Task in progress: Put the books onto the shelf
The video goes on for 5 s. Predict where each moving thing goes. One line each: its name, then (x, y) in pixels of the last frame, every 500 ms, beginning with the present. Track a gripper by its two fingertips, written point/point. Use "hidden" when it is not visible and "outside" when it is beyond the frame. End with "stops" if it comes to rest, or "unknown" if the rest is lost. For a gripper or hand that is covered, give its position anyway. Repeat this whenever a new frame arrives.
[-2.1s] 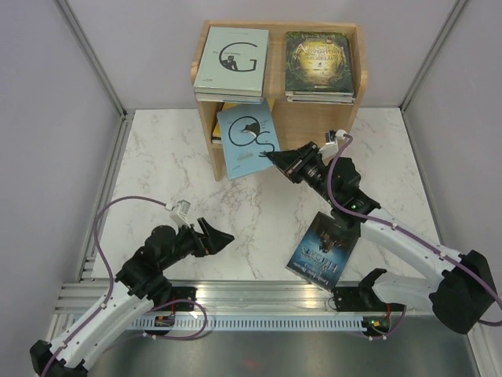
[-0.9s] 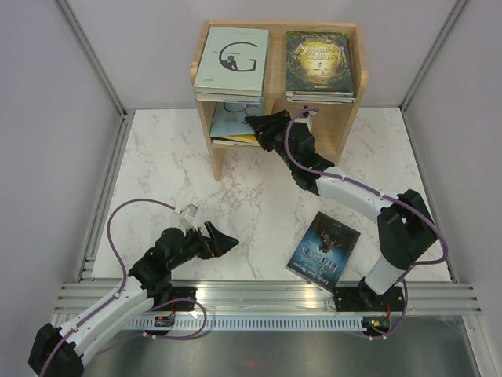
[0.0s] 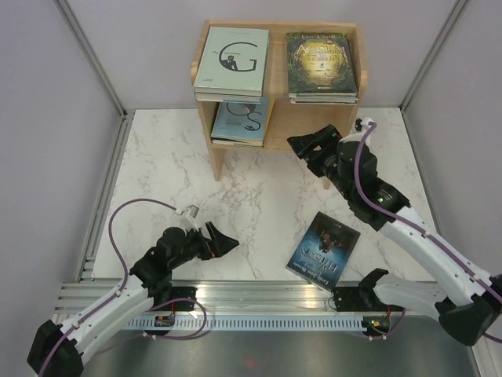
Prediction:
dark blue Wuthering Heights book: (323, 251) (323, 251) (323, 251) (293, 250) (261, 249) (240, 251) (236, 254) (235, 254) (251, 241) (248, 236) (248, 233)
robot's left gripper: (223, 244)/(237, 242) (237, 243)/(254, 240) (270, 238)/(286, 239) (269, 241)/(285, 241) (241, 255)/(259, 253) (222, 254)/(242, 252) (209, 228)/(233, 224) (208, 236)/(230, 230) (219, 257)/(237, 249) (217, 242)/(239, 235) (220, 239)/(241, 232)
robot's right gripper: (290, 138)/(302, 151) (327, 209)/(344, 220) (348, 235)/(363, 251) (319, 233)/(329, 245) (255, 212)/(269, 219) (237, 224)/(260, 227) (265, 252)/(289, 256) (250, 251)/(273, 257) (252, 202)/(273, 209) (288, 217)/(308, 226) (264, 231)/(280, 239)

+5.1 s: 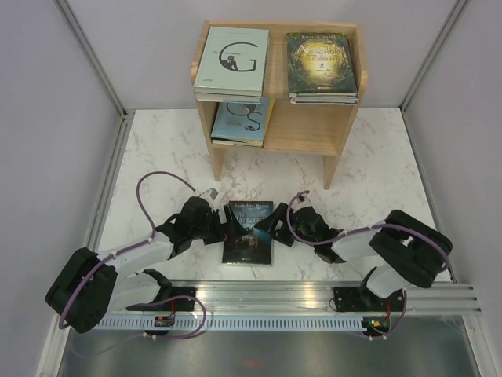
dark blue Wuthering Heights book: (249, 232) (256, 234) (270, 239) (271, 235) (266, 232) (264, 234) (261, 227) (260, 224) (265, 219) (261, 199) (257, 177)
robot's left gripper: (227, 237)/(246, 233) (235, 242)/(250, 240) (238, 239)/(251, 238) (243, 235)/(252, 233) (253, 230)/(255, 227) (254, 229)/(254, 228) (251, 220)/(251, 220) (249, 218)/(250, 217) (227, 225)/(237, 223) (221, 240)/(235, 236) (222, 240)/(236, 235)
robot's right gripper: (255, 227)/(269, 235) (254, 232)/(263, 239) (271, 242)/(274, 243) (277, 234)/(279, 235) (268, 235)/(270, 236) (266, 233)/(270, 238) (279, 235)/(281, 238) (278, 236)/(278, 237) (284, 228)/(285, 228) (283, 216)/(285, 217) (275, 179)/(277, 179)

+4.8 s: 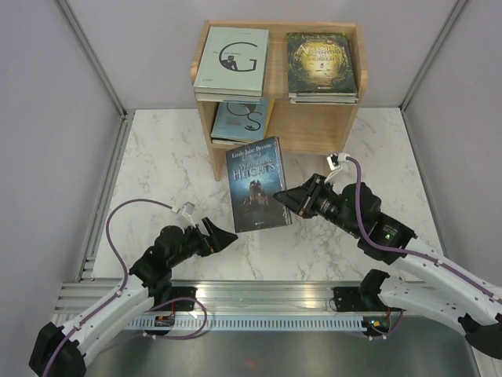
dark blue Wuthering Heights book: (258, 185) (255, 160) (251, 135) (247, 112) (241, 105) stops
robot's left gripper: (222, 240)/(236, 236) (223, 240)/(237, 236) (224, 238)/(237, 234) (225, 237)/(238, 234) (225, 235)/(238, 232) (226, 235)/(238, 232) (226, 236)/(239, 233) (224, 239)/(238, 235) (187, 206)/(210, 196) (150, 202)/(174, 190) (146, 197)/(170, 186)
robot's right gripper: (276, 194)/(278, 194) (280, 152)/(281, 154) (276, 134)/(276, 137) (265, 117)/(266, 119) (256, 102)/(263, 116) (274, 117)/(287, 133) (278, 140)/(292, 152) (284, 198)/(297, 201) (293, 224)/(306, 223) (292, 228)/(307, 225) (289, 233)/(305, 230)

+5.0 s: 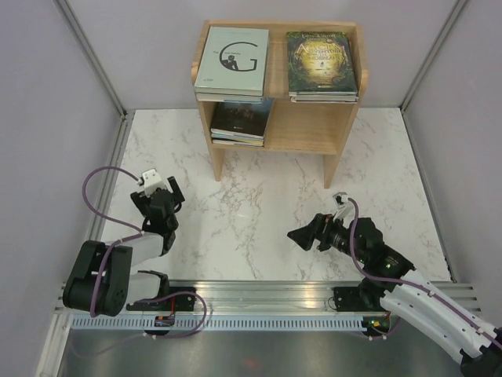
robot's left gripper: (147, 196)/(170, 185) (155, 182)/(180, 176) (161, 183)/(185, 180) stops
robot's right gripper: (288, 234)/(304, 231) (283, 231)/(299, 228) (291, 201)/(312, 198) (319, 189)/(346, 190) (348, 198)/(373, 202) (344, 179)/(369, 182) (339, 179)/(365, 180) stops

